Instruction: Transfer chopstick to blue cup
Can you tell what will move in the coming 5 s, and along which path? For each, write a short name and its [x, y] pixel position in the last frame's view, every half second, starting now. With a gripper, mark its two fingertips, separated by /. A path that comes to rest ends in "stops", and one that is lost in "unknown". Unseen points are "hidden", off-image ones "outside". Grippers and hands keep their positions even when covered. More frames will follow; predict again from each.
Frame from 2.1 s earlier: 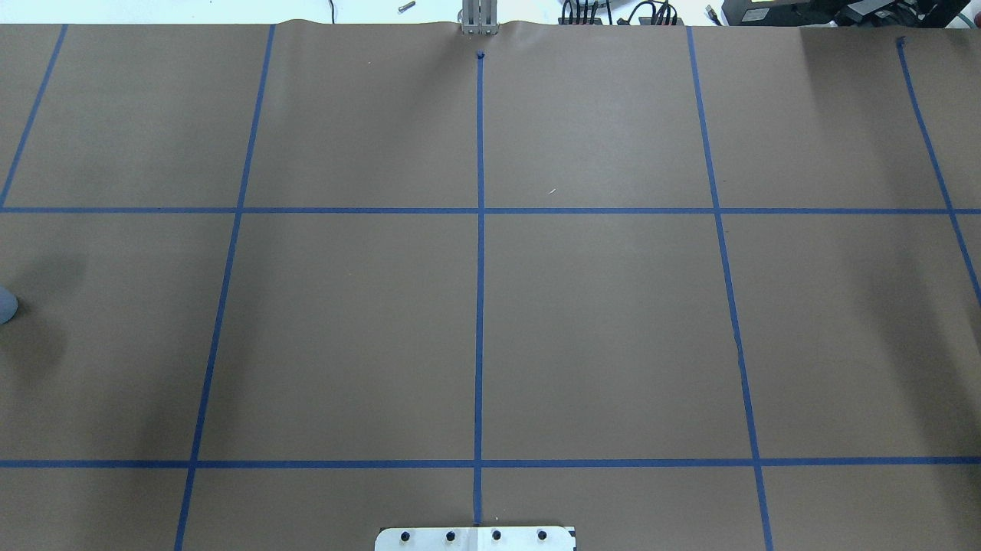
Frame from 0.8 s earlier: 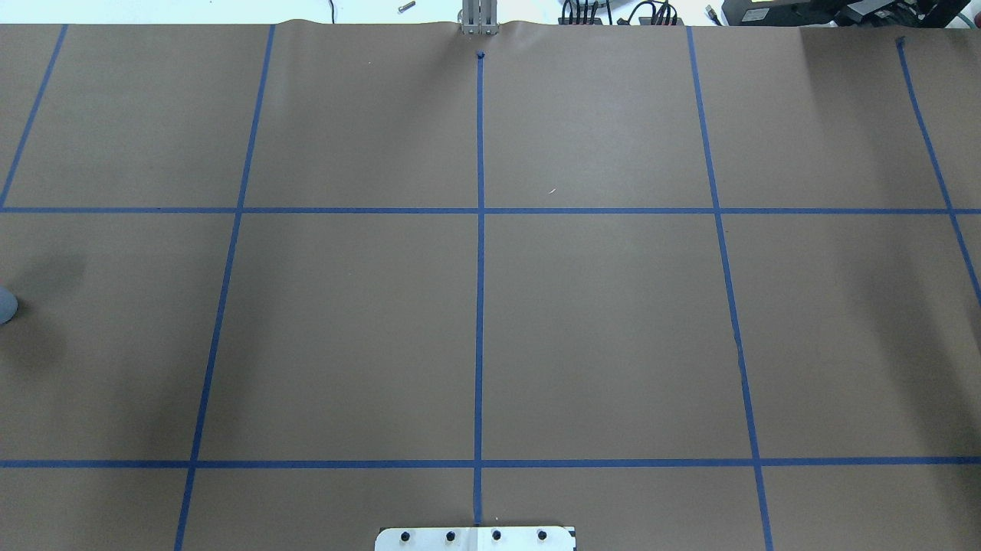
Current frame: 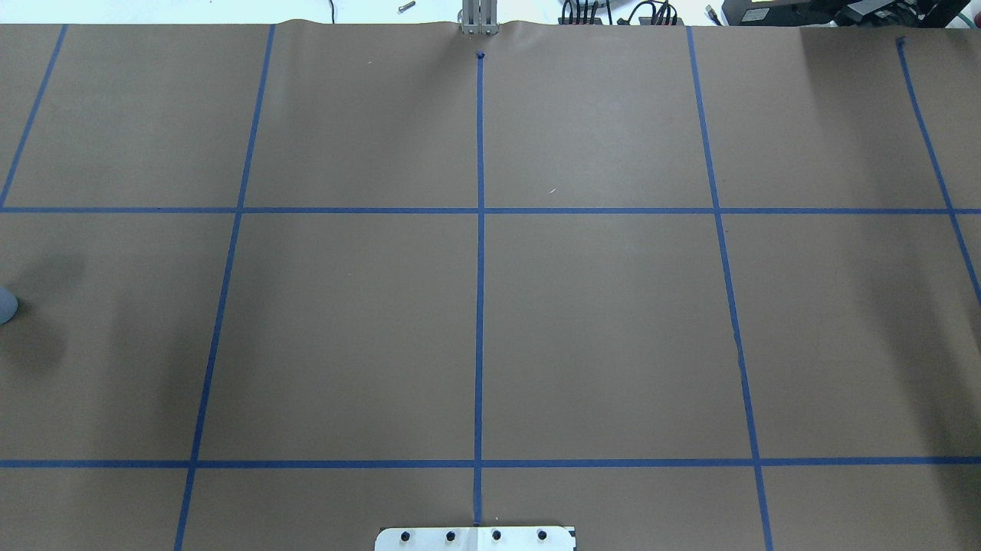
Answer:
blue cup: [3, 303] [3, 303] [3, 303] [3, 303] [12, 278] [93, 229] [244, 182] [422, 239] [491, 290] [488, 299] [485, 308]
robot's left gripper: outside outside outside outside outside [8, 206]/[10, 206] [205, 170]/[208, 170] [401, 241]/[404, 241] [467, 292]/[470, 292] [469, 299]/[472, 299] [454, 307]/[457, 307]

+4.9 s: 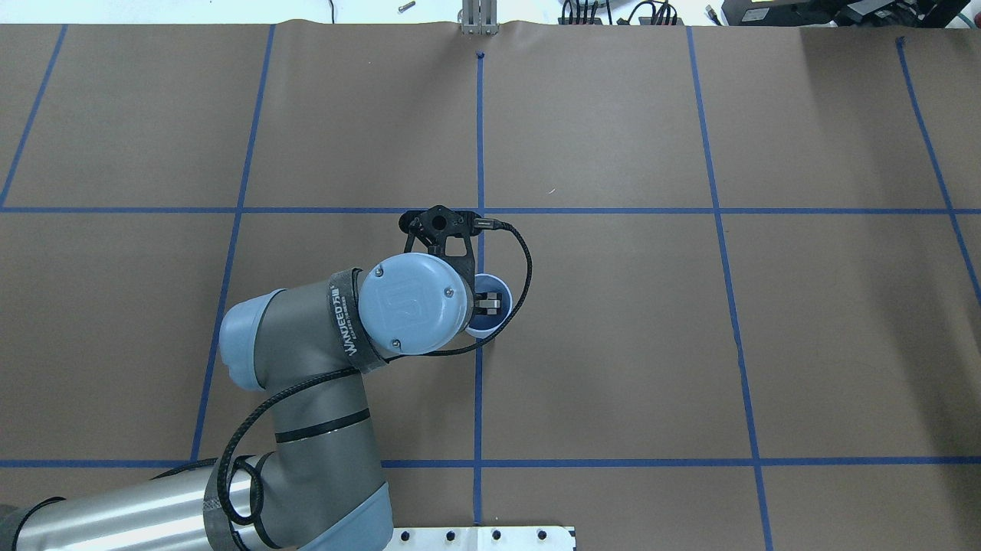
robot's left gripper: [455, 303]/[458, 303] [455, 314]/[458, 314] [447, 304]/[476, 307] [344, 220]/[408, 233] [143, 131]/[197, 161] outside/[7, 115] outside stops

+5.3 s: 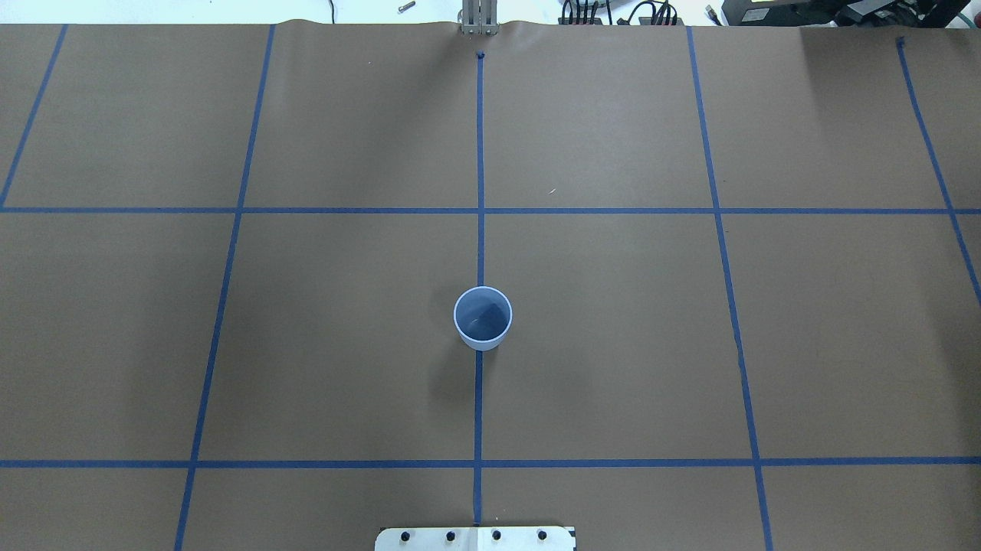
pink chopstick: hidden hidden hidden hidden hidden hidden [834, 96] [690, 126] [594, 174] [539, 218] [518, 257]
robot's right gripper: outside outside outside outside outside outside [939, 1]/[946, 5] [754, 41]/[761, 46] [637, 111]/[643, 115] [566, 153]/[572, 158] [549, 197]/[555, 201]

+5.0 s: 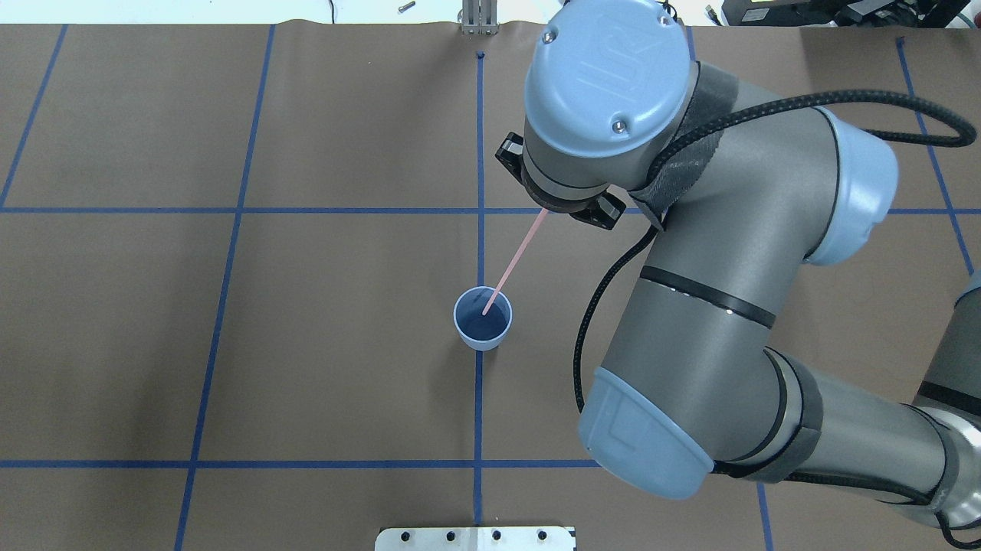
pink chopstick: [518, 257] [515, 279] [507, 292] stops
robot's right gripper: [549, 197]/[555, 201] [542, 220]/[548, 223] [513, 205]/[559, 231] [551, 128]/[624, 160] [745, 58]/[824, 68] [947, 97]/outside outside outside outside outside outside

